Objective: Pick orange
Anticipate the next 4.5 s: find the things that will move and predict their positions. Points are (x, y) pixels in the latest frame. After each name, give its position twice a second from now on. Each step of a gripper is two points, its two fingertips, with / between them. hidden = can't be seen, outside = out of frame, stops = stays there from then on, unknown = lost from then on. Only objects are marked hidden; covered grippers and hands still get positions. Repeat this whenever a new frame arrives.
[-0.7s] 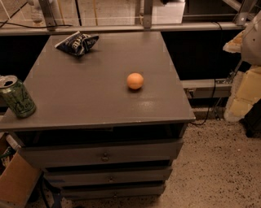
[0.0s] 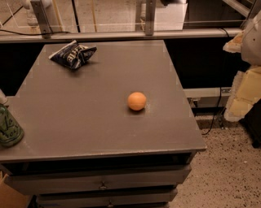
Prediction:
orange: (137, 101) (137, 101) (137, 101) (137, 101) (137, 101) (137, 101) (137, 101) (138, 101) (140, 99) (142, 97)
white robot gripper with yellow fingers: (229, 118)/(224, 48) (200, 114)/(200, 51) (171, 109)/(176, 54) (159, 110)/(166, 60) (146, 111)/(157, 65) (138, 114)/(149, 72) (130, 118)/(142, 79) (126, 118)/(137, 85) (129, 112)/(138, 86) (133, 105)/(138, 88)

